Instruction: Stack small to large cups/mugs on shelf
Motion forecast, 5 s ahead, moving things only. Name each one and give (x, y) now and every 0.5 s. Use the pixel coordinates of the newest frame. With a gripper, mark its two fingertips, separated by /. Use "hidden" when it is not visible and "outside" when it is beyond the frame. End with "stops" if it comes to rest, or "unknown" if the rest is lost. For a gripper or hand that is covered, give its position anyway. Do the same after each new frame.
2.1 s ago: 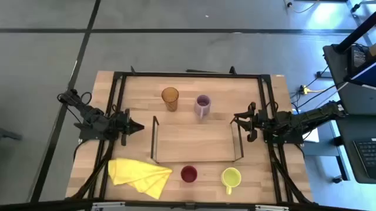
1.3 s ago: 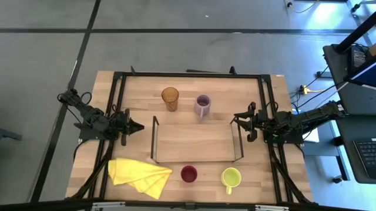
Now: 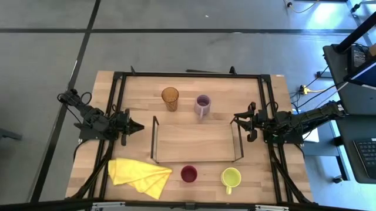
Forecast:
robot's left gripper: (144, 127)/(144, 128) (144, 123)/(145, 124) (128, 101)/(127, 101) (123, 94)/(122, 95) (109, 81)/(109, 82) stops
robot's right gripper: (234, 120)/(234, 115) (237, 117)/(237, 112) (268, 99)/(268, 93) (271, 99)/(268, 95) (270, 78)/(270, 72) (319, 43)/(316, 38) (304, 51)/(303, 44) (271, 69)/(271, 62) (257, 91)/(255, 85) (250, 94)/(249, 88) (258, 143)/(259, 140)

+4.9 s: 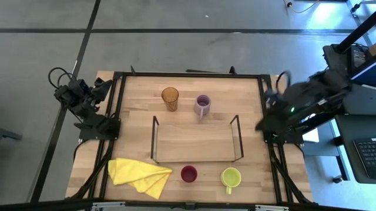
robot's right gripper: (254, 134)/(255, 131) (263, 167)/(267, 164) (237, 175)/(241, 173) (240, 193)/(245, 192) (235, 177)/(240, 176) (241, 179)/(246, 177) (236, 176)/(241, 175) (237, 177)/(242, 176) (238, 178)/(242, 177) (239, 179)/(240, 179) (241, 180)/(241, 179)

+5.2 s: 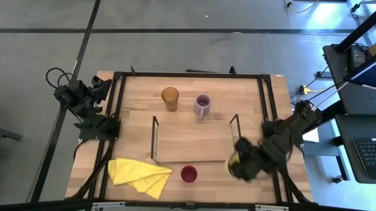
light green mug: (237, 165) (222, 139) stops
robot's right gripper: (242, 158)/(243, 158) (230, 133)/(231, 132) (225, 132)/(225, 132) (227, 133)/(228, 133) (225, 129)/(230, 127) (217, 119)/(220, 118) (214, 126)/(214, 125) (214, 128)/(214, 128) stops

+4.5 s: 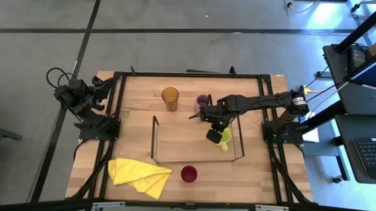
robot's left gripper: (112, 79)/(112, 80) (113, 79)/(112, 79) (113, 79)/(113, 80) (113, 79)/(113, 80) (113, 79)/(113, 79) (113, 79)/(113, 79) (113, 79)/(113, 79) (112, 79)/(112, 80) (112, 80)/(112, 81) (116, 85)/(116, 85) (119, 86)/(119, 87)
robot's right gripper: (216, 130)/(216, 130) (213, 130)/(213, 130) (207, 130)/(207, 130) (211, 132)/(211, 132) (213, 128)/(213, 128) (215, 128)/(215, 128) (204, 124)/(204, 123) (197, 110)/(199, 106) (200, 100)/(203, 95) (197, 95)/(200, 92) (198, 102)/(201, 98)

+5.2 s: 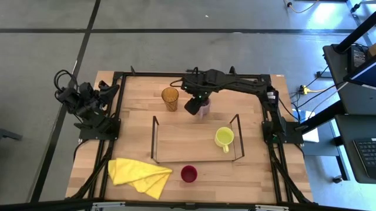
lavender mug: (203, 106) (203, 106) (202, 107) (204, 108) (204, 107) (203, 102) (201, 120) (200, 129) (198, 132) stops
robot's right gripper: (195, 104)/(199, 99) (197, 108)/(202, 103) (198, 111)/(203, 105) (198, 111)/(199, 109) (199, 111)/(199, 110) (197, 108)/(198, 107) (197, 129)/(197, 129) (197, 140)/(197, 139) (193, 141)/(194, 141) (193, 140)/(193, 140) (196, 144)/(197, 143)

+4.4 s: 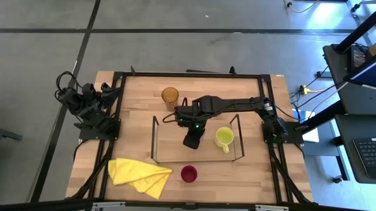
lavender mug: (197, 132) (199, 132) (202, 132) (204, 132) (204, 137) (205, 140) stops
robot's left gripper: (121, 88)/(121, 89) (121, 88)/(121, 89) (122, 89)/(121, 89) (122, 89)/(122, 90) (122, 88)/(122, 89) (122, 88)/(122, 89) (122, 88)/(122, 89) (122, 88)/(122, 89) (122, 88)/(122, 89) (132, 113)/(131, 114) (152, 144)/(152, 145)
robot's right gripper: (193, 140)/(193, 140) (196, 142)/(196, 141) (196, 142)/(196, 141) (201, 141)/(201, 140) (202, 142)/(202, 141) (202, 145)/(203, 144) (203, 144)/(204, 143) (204, 144)/(205, 143) (197, 144)/(197, 143) (198, 136)/(198, 134) (194, 115)/(195, 112)

